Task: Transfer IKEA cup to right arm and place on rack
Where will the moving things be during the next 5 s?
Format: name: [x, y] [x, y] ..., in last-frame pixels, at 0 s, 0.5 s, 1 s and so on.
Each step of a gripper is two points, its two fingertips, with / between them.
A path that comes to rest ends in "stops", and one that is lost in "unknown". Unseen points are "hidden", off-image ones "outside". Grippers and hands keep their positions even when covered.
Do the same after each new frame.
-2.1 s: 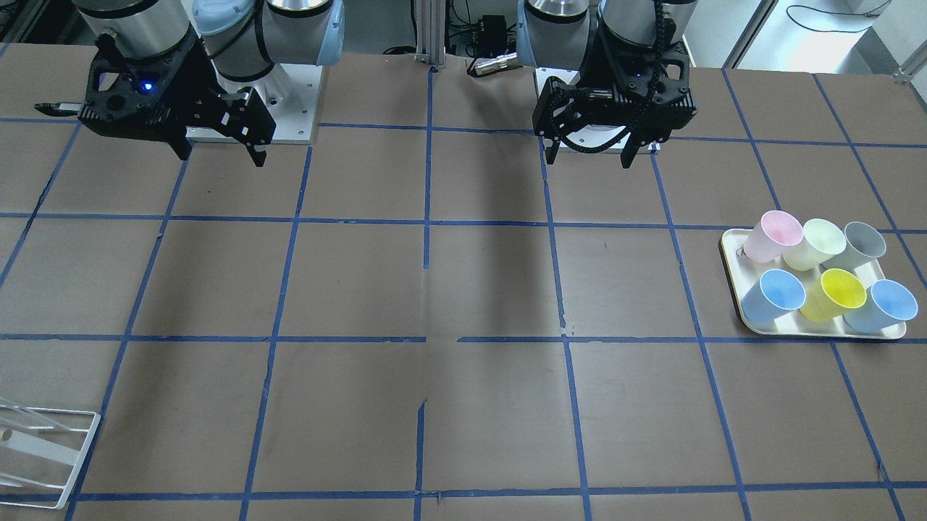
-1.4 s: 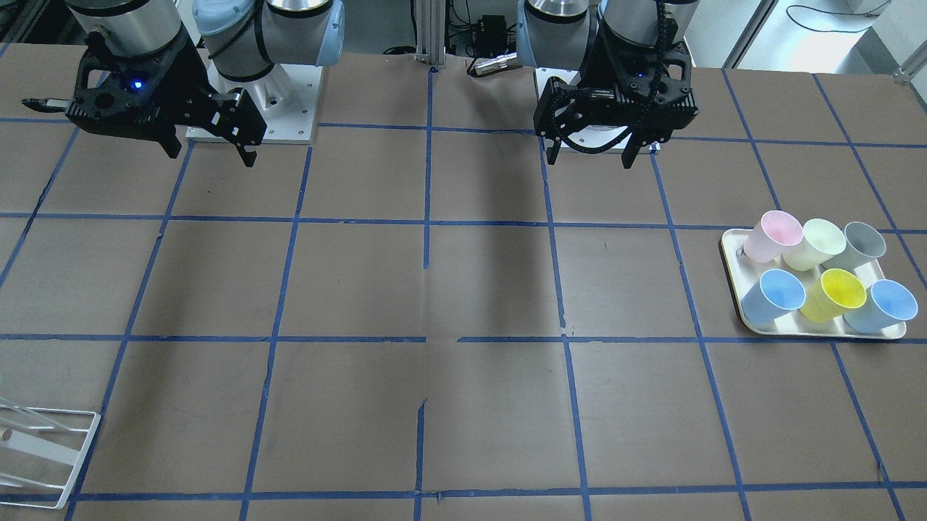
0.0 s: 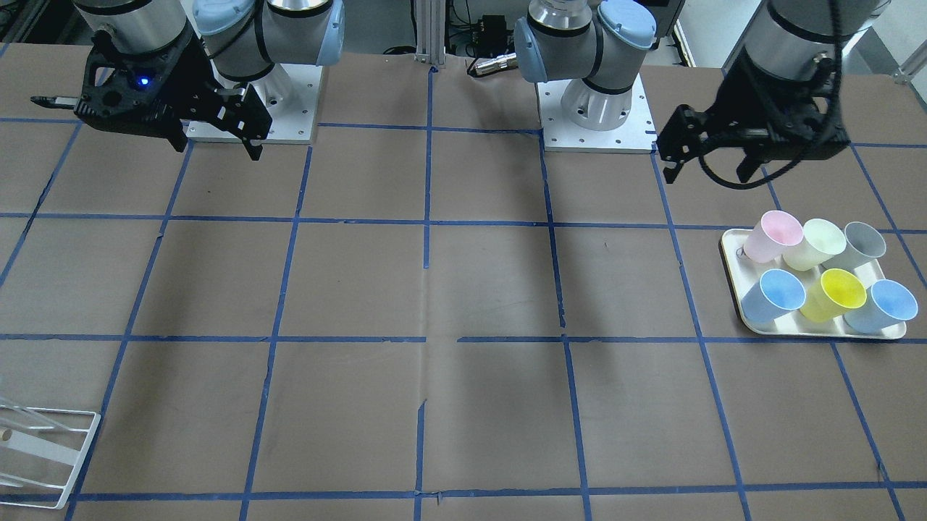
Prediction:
robot's left gripper: [735, 178]/[668, 179] [815, 197]/[749, 191] [869, 216]/[808, 207] [912, 244]/[853, 232] [907, 247]/[859, 238] [889, 245]/[845, 238] [916, 245]/[869, 237] [912, 250]/[867, 241] [888, 257]/[858, 249] [874, 257]/[869, 256] [900, 247]/[899, 247]
robot's right gripper: [253, 157]/[186, 150] [254, 158]/[186, 151] [259, 156]/[191, 150] [273, 143]/[207, 141] [343, 126]/[287, 141] [398, 104]/[355, 139] [405, 102]/[381, 149] [391, 102]/[386, 154] [391, 92]/[391, 146] stops

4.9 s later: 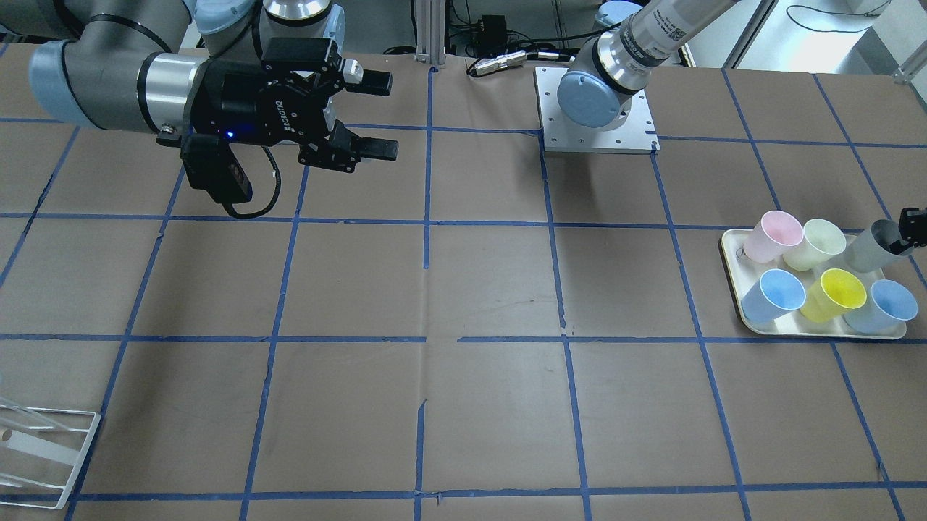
light grey plastic cup: [873, 245] [872, 204] [817, 165] [726, 127] [645, 108] [581, 122] [516, 136] [485, 141] [480, 139] stops
robot's left gripper: [895, 252]/[893, 251] [905, 215]/[903, 214] [837, 171]/[837, 170] [724, 124]/[724, 123] [630, 138]/[631, 136] [547, 156]/[547, 154] [497, 171]/[498, 169] [480, 158]/[480, 157] stops
robot's right gripper: [388, 88]/[396, 147] [393, 100]/[400, 155] [390, 124]/[400, 172] [398, 116]/[410, 165] [422, 106]/[431, 154] [428, 112]/[436, 157] [444, 116]/[450, 157] [445, 127]/[450, 163] [448, 118]/[453, 155] [454, 121]/[458, 152] [458, 125]/[460, 151]

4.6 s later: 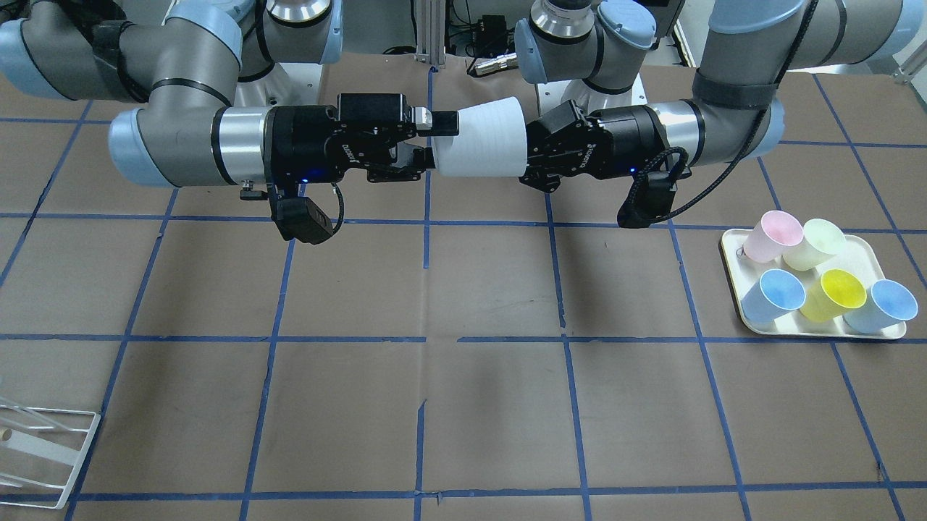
light grey plastic cup: [479, 139] [477, 141] [475, 144] [449, 156] [398, 179] [354, 225] [276, 245] [182, 249] [95, 263] [45, 325] [11, 362]
robot's left gripper: [479, 162]/[479, 160] [478, 163]/[479, 161] [482, 179]/[488, 144] [519, 173]/[531, 128] [580, 157]/[580, 117] [573, 168]/[535, 147] [568, 182]/[506, 176] [606, 174]/[540, 177] [628, 179]/[560, 184] [639, 185]/[571, 189] [660, 190]/[590, 194]
robot's right gripper: [455, 122]/[458, 152] [458, 125]/[460, 151] [455, 129]/[458, 154] [430, 138]/[436, 162] [374, 162]/[388, 183] [341, 218]/[335, 227] [290, 234]/[266, 233] [209, 233]/[168, 229] [112, 250]/[60, 251] [56, 309]/outside [5, 344]/outside

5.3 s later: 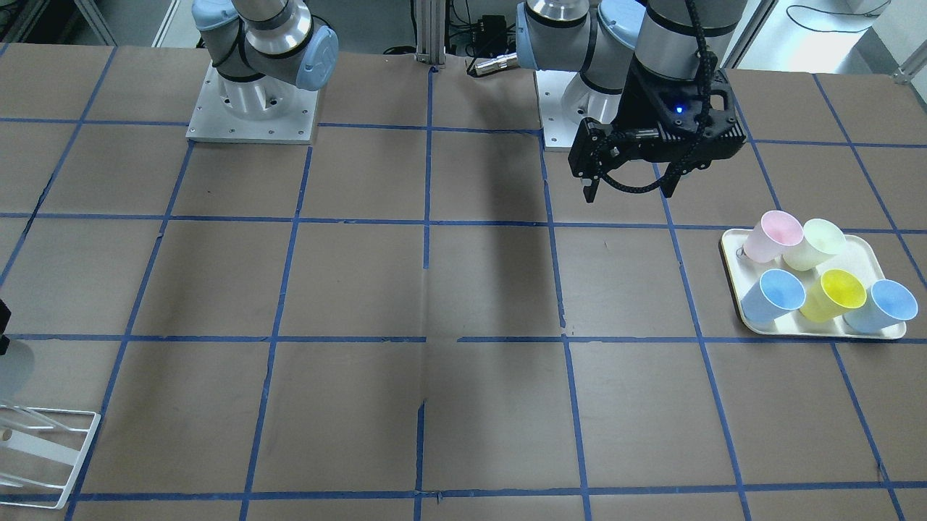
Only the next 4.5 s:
light grey plastic cup: [1, 369] [6, 377] [11, 384] [17, 388] stops
robot's right gripper: [2, 350]/outside [12, 359]/outside [13, 368]/outside [15, 373]/outside [20, 372]/outside [11, 343]/outside [69, 254]/outside [206, 191]/[130, 196] [257, 138]/[188, 137] [260, 120]/[194, 117]

